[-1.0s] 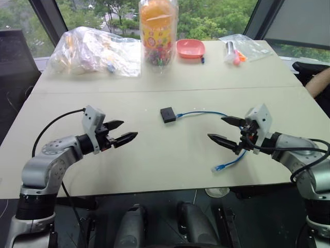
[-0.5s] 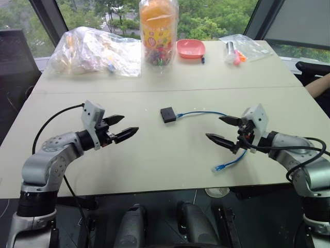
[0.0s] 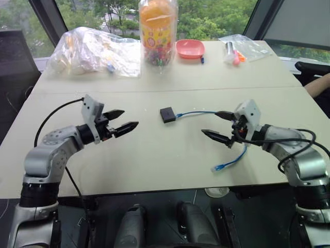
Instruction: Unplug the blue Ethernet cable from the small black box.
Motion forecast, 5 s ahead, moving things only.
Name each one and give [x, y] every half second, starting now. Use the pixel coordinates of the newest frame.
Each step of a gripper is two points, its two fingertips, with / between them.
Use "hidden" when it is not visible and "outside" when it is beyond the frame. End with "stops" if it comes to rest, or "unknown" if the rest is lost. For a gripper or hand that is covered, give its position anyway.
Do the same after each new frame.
small black box: [168, 115] [165, 115] [168, 109] [174, 100] [174, 92] [170, 88] [166, 85] [168, 83] [168, 83] [166, 82] [161, 80]
blue Ethernet cable: [235, 125] [233, 124] [235, 124] [239, 123] [238, 119] [235, 118] [232, 116] [238, 116] [238, 116] [241, 113] [233, 112]
left gripper: [125, 111]/[139, 122] [120, 109]/[131, 122] [128, 103]/[139, 113] [144, 86]/[155, 91] [157, 83]/[164, 87] [159, 82]/[165, 85] [162, 80]/[165, 83] [167, 77]/[170, 78] [167, 77]/[170, 78] [165, 76]/[168, 77] [160, 74]/[163, 75]
right gripper: [214, 113]/[201, 130] [184, 108]/[177, 123] [179, 108]/[176, 114] [185, 103]/[183, 105] [187, 97]/[183, 98] [187, 97]/[179, 96] [187, 97]/[175, 94] [179, 81]/[176, 81] [181, 84]/[179, 83] [179, 82]/[177, 81] [175, 83]/[172, 82]

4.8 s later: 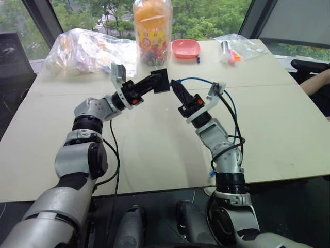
small black box: [160, 81] [162, 79] [164, 81] [163, 83] [160, 85] [155, 82] [158, 82] [165, 86] [166, 88] [152, 87] [161, 97]
blue Ethernet cable: [235, 112] [230, 111] [233, 114] [233, 115] [231, 115] [224, 110] [225, 111] [234, 116] [239, 118] [254, 122] [264, 131]
left gripper: [159, 75]/[162, 76] [161, 72]/[164, 73] [163, 75]/[165, 76] [161, 77]/[164, 78] [158, 79]/[161, 80] [153, 75]/[155, 76] [156, 75]/[158, 77] [163, 80]/[166, 81] [165, 82]/[168, 83] [150, 80]/[153, 82] [159, 93]/[162, 97]
right gripper: [174, 81]/[172, 80] [175, 86]/[173, 85] [176, 85]/[174, 84] [175, 85]/[173, 84] [172, 87]/[170, 86] [186, 85]/[184, 84] [186, 86]/[183, 85] [178, 88]/[175, 87] [178, 88]/[175, 87] [199, 86]/[196, 85] [211, 97]/[206, 98]

